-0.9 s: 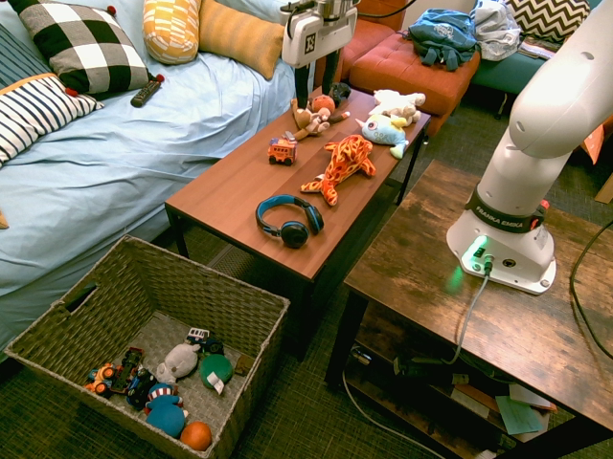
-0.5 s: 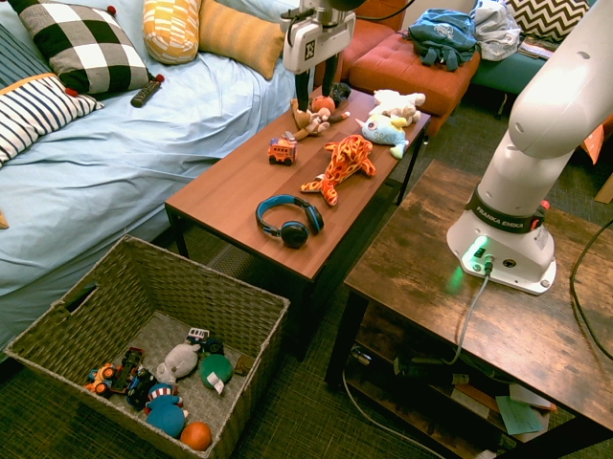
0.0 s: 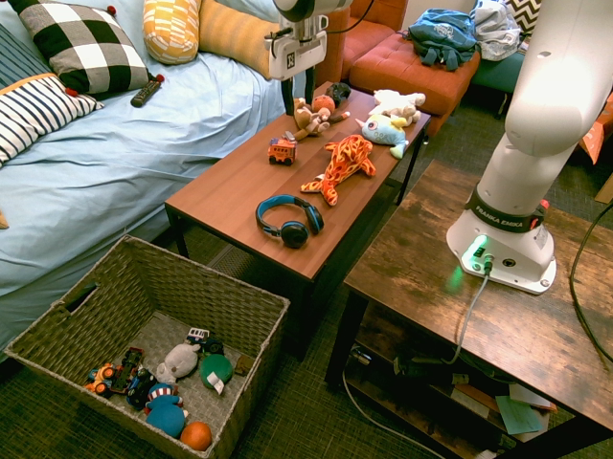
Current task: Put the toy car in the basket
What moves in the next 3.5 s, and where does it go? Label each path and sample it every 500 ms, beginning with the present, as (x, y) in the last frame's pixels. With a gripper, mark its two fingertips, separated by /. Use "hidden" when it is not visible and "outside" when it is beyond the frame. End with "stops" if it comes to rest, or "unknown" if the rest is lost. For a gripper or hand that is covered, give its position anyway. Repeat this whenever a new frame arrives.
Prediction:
orange toy car: (282, 151) (282, 151) (282, 151) (280, 151) (275, 140) (230, 166) (206, 236) (201, 320)
robot gripper: (290, 116)/(308, 103) (284, 142)/(300, 130) (282, 153)/(297, 141) (283, 154)/(294, 142) (280, 143)/(289, 132) (236, 171)/(246, 157) (198, 208)/(211, 192) (171, 239)/(187, 222)

